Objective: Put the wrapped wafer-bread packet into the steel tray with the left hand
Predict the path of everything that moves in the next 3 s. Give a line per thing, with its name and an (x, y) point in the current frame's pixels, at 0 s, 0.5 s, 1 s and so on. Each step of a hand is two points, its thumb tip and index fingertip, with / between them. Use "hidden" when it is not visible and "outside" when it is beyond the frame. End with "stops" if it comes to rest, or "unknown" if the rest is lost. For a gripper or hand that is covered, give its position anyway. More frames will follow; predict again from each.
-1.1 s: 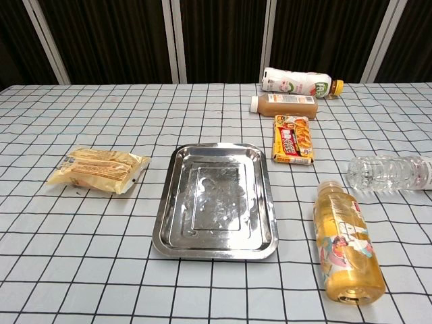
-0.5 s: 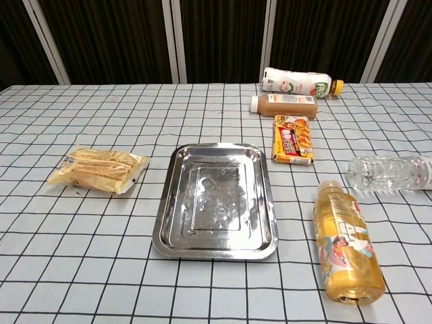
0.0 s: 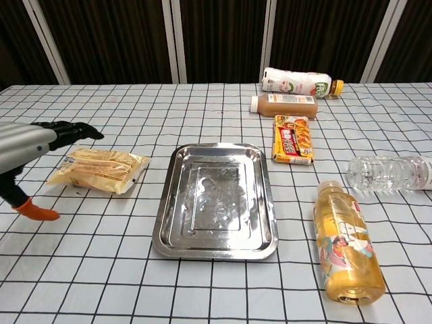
wrapped wafer-bread packet: (100, 170) (100, 170) (101, 168) (114, 153) (186, 142) (224, 178) (227, 189)
left robot hand: (58, 216)/(103, 136) (88, 200)/(121, 136) (100, 184)/(124, 140) (121, 168)/(137, 129) (194, 158)/(211, 115) (218, 198)/(249, 139) (97, 230)/(154, 143)

